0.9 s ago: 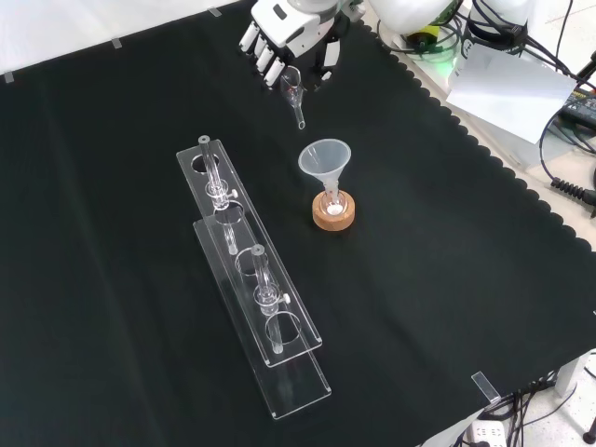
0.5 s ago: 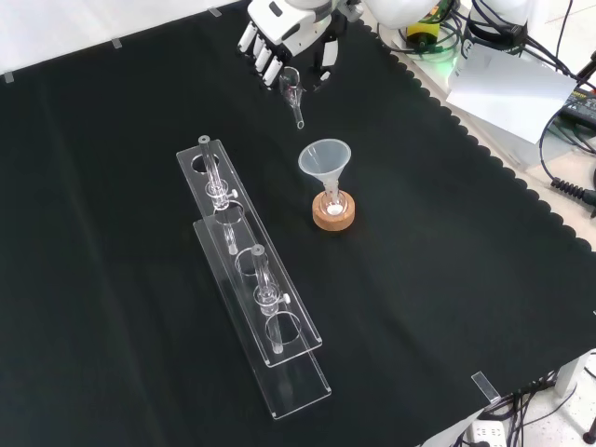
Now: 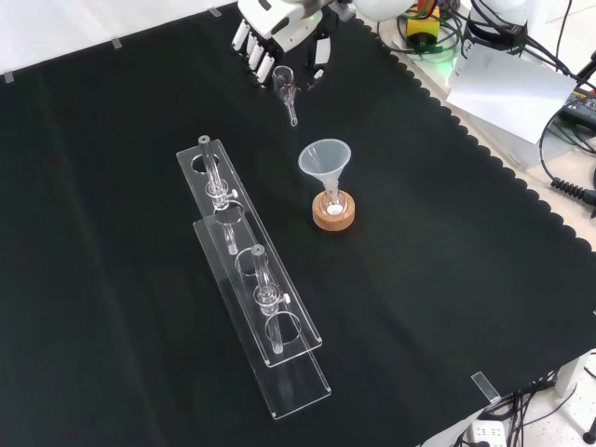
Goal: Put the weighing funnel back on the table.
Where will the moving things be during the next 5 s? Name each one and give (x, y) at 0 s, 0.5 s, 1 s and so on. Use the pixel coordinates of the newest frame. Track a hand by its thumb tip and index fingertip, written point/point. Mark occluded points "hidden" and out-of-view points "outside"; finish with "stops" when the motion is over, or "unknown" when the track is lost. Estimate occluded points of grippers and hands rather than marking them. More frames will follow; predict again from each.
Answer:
glass weighing funnel: (285, 89) (274, 84) (269, 83) (266, 96) (263, 111) (263, 131) (263, 147) (262, 156) (261, 159) (264, 165) (264, 168)
white robot hand: (299, 87)/(269, 88) (290, 81)/(257, 82) (284, 79)/(252, 82) (281, 91)/(249, 94) (277, 107)/(246, 110) (278, 126)/(247, 129) (277, 143)/(248, 146) (276, 153)/(246, 156) (276, 155)/(245, 158) (279, 160)/(248, 164) (279, 162)/(249, 167)

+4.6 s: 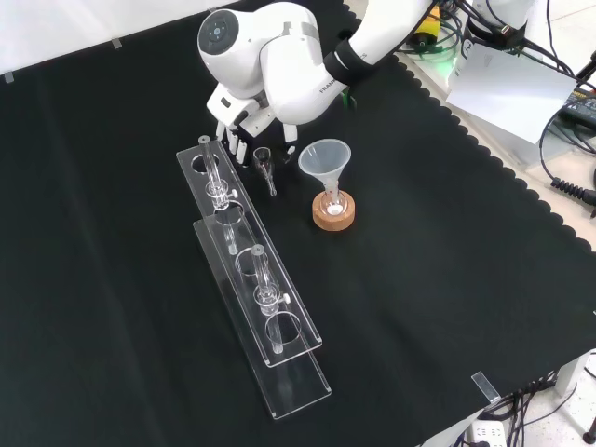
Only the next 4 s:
white robot hand: (279, 161)/(249, 166) (279, 163)/(249, 167) (279, 165)/(249, 168) (279, 166)/(249, 170) (280, 167)/(248, 171) (280, 166)/(242, 171) (281, 160)/(229, 166) (282, 149)/(223, 155) (281, 131)/(221, 135)

